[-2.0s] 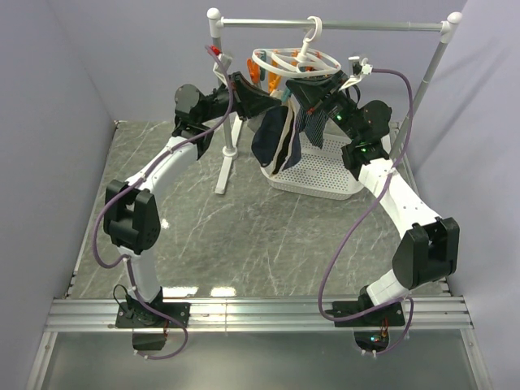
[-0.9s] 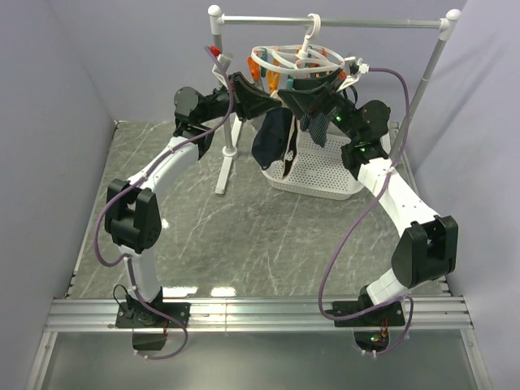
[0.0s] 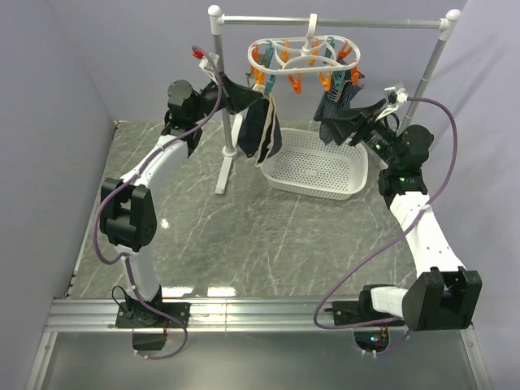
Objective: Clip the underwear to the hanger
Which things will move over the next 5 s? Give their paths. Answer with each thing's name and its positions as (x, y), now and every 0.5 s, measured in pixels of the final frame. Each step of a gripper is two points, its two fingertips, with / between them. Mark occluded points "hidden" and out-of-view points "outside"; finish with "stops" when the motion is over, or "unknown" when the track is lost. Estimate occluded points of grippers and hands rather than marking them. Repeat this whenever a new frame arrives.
navy underwear with beige waistband: (260, 127) (267, 123) (267, 121) (271, 120) (270, 123) (273, 125) (270, 122) (274, 123) (265, 114) (271, 123) (270, 117)
dark striped underwear: (339, 104) (343, 103) (342, 105) (338, 104) (330, 99) (326, 96) (330, 97) (334, 103) (340, 115) stops
robot's left gripper: (261, 94)/(261, 94) (248, 91)/(254, 95) (262, 95)/(270, 108) (294, 106)/(305, 117) (293, 97)/(305, 108) (291, 97)/(304, 108) (288, 95)/(300, 105) (300, 105)/(308, 115) (301, 97)/(311, 107) (305, 93)/(314, 101) (311, 92)/(314, 95)
robot's right gripper: (323, 117)/(337, 110) (327, 110)/(340, 105) (336, 84)/(342, 82) (322, 80)/(328, 80) (325, 79)/(332, 80) (323, 72)/(331, 74) (325, 68)/(325, 68) (321, 74)/(321, 74) (314, 80)/(315, 80) stops

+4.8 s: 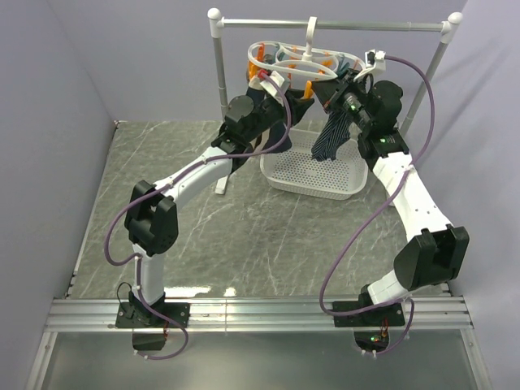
robot's left gripper: (306, 93)/(314, 100) (312, 93)/(314, 94) (312, 94)/(314, 95) (312, 94)/(314, 96) (312, 95)/(314, 97) (309, 94)/(316, 101) (262, 121)/(274, 134) (223, 152)/(238, 167) (231, 155)/(245, 174) (244, 141)/(256, 160) (249, 150)/(256, 162)
robot's right gripper: (312, 83)/(313, 83) (313, 84)/(317, 85) (312, 83)/(324, 85) (306, 83)/(316, 85) (303, 82)/(312, 84) (310, 81)/(310, 81) stops

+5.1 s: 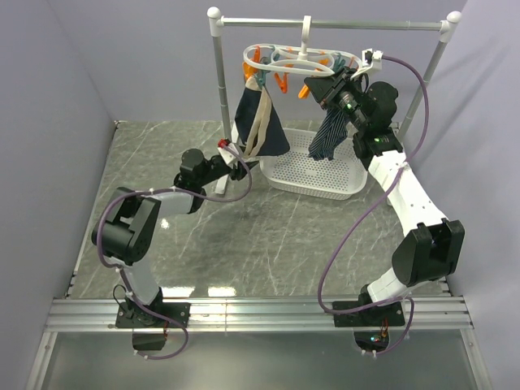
navy underwear with beige waistband: (262, 119) (265, 120) (273, 126) (269, 120) (264, 119) (261, 120) (262, 120) (259, 118) (260, 118) stops
robot's left gripper: (252, 150)/(259, 162) (263, 153)/(263, 153) (295, 130)/(295, 130) (302, 133)/(302, 133) (298, 149)/(305, 157) (257, 128)/(257, 159) (237, 136)/(229, 161) (244, 129)/(240, 148) (249, 117)/(246, 133) (262, 121)/(259, 138) (274, 125)/(269, 141)

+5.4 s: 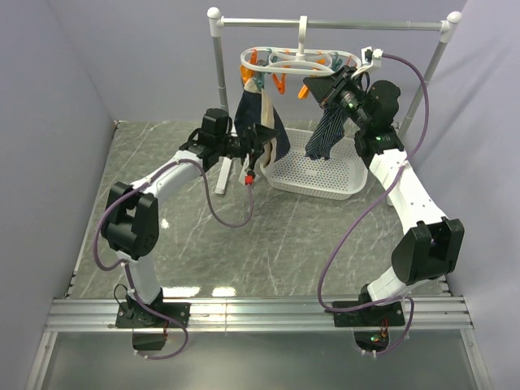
white oval clip hanger: (301, 62) (299, 62) (299, 62) (300, 62) (300, 62) (298, 63) (297, 63) (295, 64) (290, 67) (285, 68) (282, 68)
dark striped underwear: (330, 118) (329, 118) (329, 119) (330, 118) (329, 118) (327, 121) (327, 122) (325, 123) (322, 123) (319, 122) (318, 122)
robot's left gripper: (278, 134)/(274, 143) (282, 132)/(282, 132) (295, 123)/(294, 124) (292, 127)/(286, 136) (291, 122)/(291, 122) (289, 120)/(289, 120) (290, 116)/(290, 116) (290, 111)/(290, 111) (292, 110)/(292, 110) (294, 105)/(294, 105) (292, 104)/(292, 104)
robot's right gripper: (306, 79)/(308, 79) (306, 79)/(308, 79) (305, 79)/(308, 79) (306, 79)/(308, 80) (305, 79)/(308, 80) (305, 77)/(307, 77) (304, 78)/(306, 78) (303, 80)/(305, 79) (299, 82)/(302, 81) (295, 87)/(298, 85) (293, 88)/(296, 86)

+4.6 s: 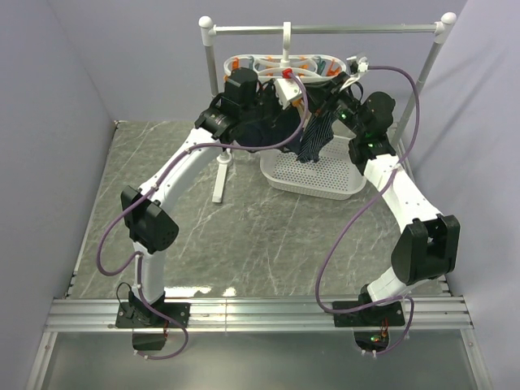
white oval clip hanger: (284, 67) (281, 68) (280, 69) (280, 69) (279, 70) (279, 70) (277, 70) stops

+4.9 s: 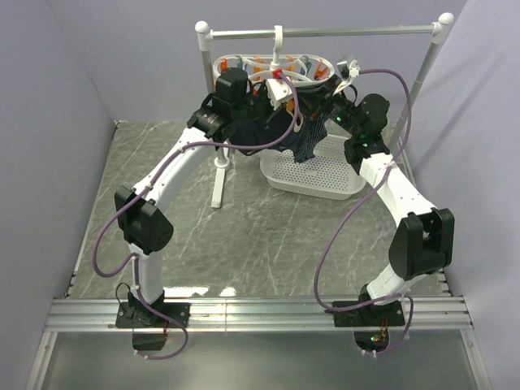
navy underwear with beige waistband: (262, 123) (263, 123) (263, 123) (264, 127) (265, 127) (264, 126) (264, 126) (264, 127) (259, 135) (258, 135) (262, 119)
white oval clip hanger: (274, 70) (273, 69) (272, 70) (272, 69) (272, 69) (271, 68) (271, 68) (271, 68) (269, 72) (266, 72) (264, 64)
dark striped underwear: (311, 122) (311, 121) (311, 122) (310, 121) (308, 121) (308, 120) (307, 120) (305, 118) (309, 125) (311, 120) (310, 97)
robot's left gripper: (290, 108)/(290, 108) (289, 110)/(289, 110) (290, 111)/(290, 111) (290, 113)/(290, 113) (287, 108)/(287, 108) (287, 108)/(287, 108) (286, 108)/(287, 109) (276, 113)/(284, 133) (260, 126)/(272, 156) (253, 114)/(271, 145) (238, 91)/(261, 116)
robot's right gripper: (288, 92)/(290, 90) (287, 91)/(289, 89) (286, 91)/(288, 89) (286, 92)/(289, 89) (286, 92)/(288, 90) (285, 94)/(289, 90) (281, 101)/(289, 92) (280, 110)/(291, 99) (287, 128)/(301, 115) (301, 142)/(317, 128) (322, 138)/(340, 129)

